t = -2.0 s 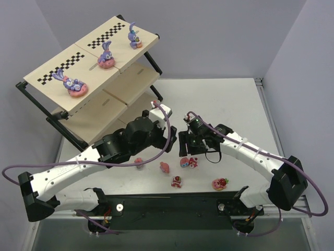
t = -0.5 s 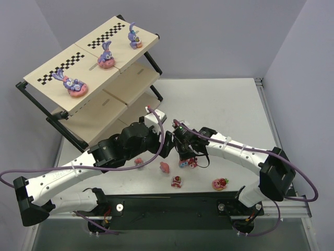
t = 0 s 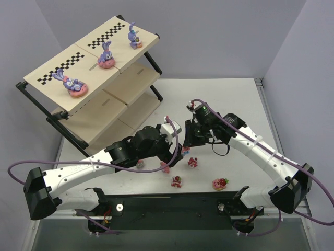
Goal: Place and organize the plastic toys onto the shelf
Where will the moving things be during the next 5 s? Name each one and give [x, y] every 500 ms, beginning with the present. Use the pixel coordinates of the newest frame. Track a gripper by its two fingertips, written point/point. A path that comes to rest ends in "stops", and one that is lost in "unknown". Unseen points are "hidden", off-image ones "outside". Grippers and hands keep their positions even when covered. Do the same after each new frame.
pink and blue figurine: [185, 150] hidden hidden hidden hidden [161, 116] [159, 99] [157, 83] [155, 79] [153, 76] [150, 74]
robot's left gripper: [171, 143]/[184, 157] [179, 142]/[190, 156] [180, 143]/[190, 158] [183, 147]/[189, 156] [180, 144]/[186, 152] [161, 119]/[170, 123] [153, 88]/[162, 90] [153, 83]/[162, 84] [151, 77]/[160, 78] [148, 75]/[158, 76] [145, 73]/[155, 74]
robot's right gripper: [184, 146]/[185, 146] [182, 150]/[184, 149] [183, 149]/[184, 149] [183, 149]/[184, 149] [183, 143]/[191, 143] [200, 132]/[209, 135] [203, 134]/[213, 138] [206, 136]/[215, 139] [207, 136]/[216, 140] [207, 137]/[216, 141] [208, 141]/[216, 145]

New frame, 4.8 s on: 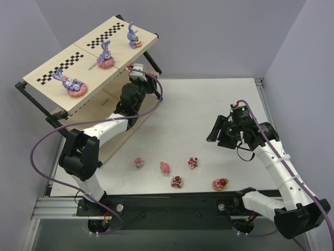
pink and blue figurine: [151, 75] [148, 73] [147, 73] [157, 86] [166, 98] [164, 99] [161, 100] [158, 101] [158, 102] [158, 103] [155, 100]
robot's left gripper: [147, 73]/[157, 74] [142, 72]/[152, 72] [142, 72]/[152, 73] [146, 78]/[156, 80] [164, 95]/[172, 99] [162, 103]/[168, 106] [160, 104]/[166, 107] [159, 101]/[166, 103] [158, 102]/[165, 104] [158, 103]/[165, 105] [151, 99]/[164, 104]
robot's right gripper: [207, 140]/[216, 143] [208, 143]/[216, 146] [207, 144]/[216, 147] [202, 135]/[212, 138] [180, 129]/[191, 122] [172, 119]/[180, 110] [161, 117]/[168, 109] [157, 112]/[164, 106] [154, 112]/[164, 103] [155, 114]/[159, 110] [154, 114]/[158, 111]

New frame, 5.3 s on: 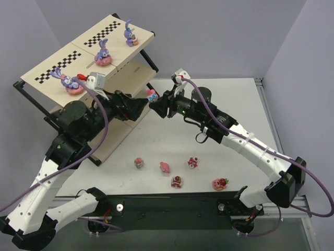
pink and blue figurine: [152, 96] [145, 74] [146, 65] [140, 67] [135, 72] [136, 73] [138, 74] stops
robot's left gripper: [131, 95]/[147, 99] [115, 104]/[134, 113] [93, 88]/[117, 98] [76, 88]/[102, 94] [67, 91]/[95, 94] [66, 93]/[94, 95] [65, 95]/[93, 98] [65, 96]/[93, 98] [70, 98]/[98, 100] [80, 112]/[105, 115] [85, 117]/[107, 118]
robot's right gripper: [150, 104]/[154, 101] [144, 80]/[148, 78] [144, 70]/[147, 68] [136, 72]/[139, 69] [134, 78]/[137, 76] [135, 78]/[138, 75] [136, 79]/[140, 76] [136, 83]/[144, 76] [148, 93]/[159, 85] [148, 138]/[159, 130] [143, 167]/[155, 154]

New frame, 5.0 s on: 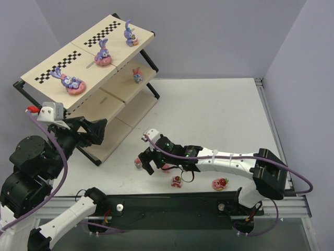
robot's left gripper: [85, 117]/[107, 118] [84, 117]/[106, 119] [81, 116]/[104, 119] [80, 116]/[104, 119] [80, 116]/[103, 120] stops
robot's right gripper: [143, 167]/[155, 154] [137, 175]/[148, 162] [132, 167]/[141, 158] [133, 167]/[141, 159] [137, 164]/[142, 159] [130, 109]/[137, 105] [119, 105]/[126, 100] [115, 100]/[121, 96] [120, 94]/[126, 90] stops

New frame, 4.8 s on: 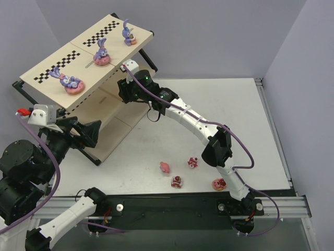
robot's left gripper: [78, 117]/[101, 120] [78, 117]/[101, 120] [76, 118]/[99, 121] [77, 119]/[100, 122] [77, 119]/[101, 123] [77, 119]/[101, 123] [78, 119]/[101, 123] [87, 120]/[110, 126] [96, 122]/[117, 129] [98, 133]/[117, 139] [86, 145]/[104, 145]
robot's right gripper: [119, 93]/[125, 89] [119, 93]/[125, 89] [136, 104]/[142, 101] [154, 139]/[160, 135] [149, 136]/[154, 132] [148, 137]/[154, 133] [145, 137]/[156, 131] [148, 139]/[158, 134] [148, 138]/[153, 135] [147, 133]/[152, 130] [122, 106]/[128, 103]

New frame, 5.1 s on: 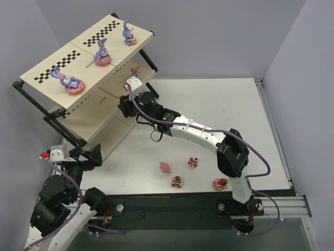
pink and grey figurine: [123, 99] [119, 96] [116, 95] stops
robot's left gripper: [80, 146]/[99, 143] [73, 150]/[92, 144] [72, 150]/[92, 144] [72, 150]/[92, 144] [72, 150]/[92, 144] [79, 148]/[99, 145] [95, 145]/[114, 148] [98, 145]/[117, 149] stops
robot's right gripper: [119, 104]/[125, 100] [115, 102]/[120, 98] [112, 101]/[117, 97] [112, 102]/[118, 97] [110, 104]/[121, 95] [125, 121]/[138, 111] [157, 153]/[172, 148] [159, 167]/[169, 163] [154, 171]/[159, 166] [145, 163]/[147, 157] [140, 167]/[145, 151]

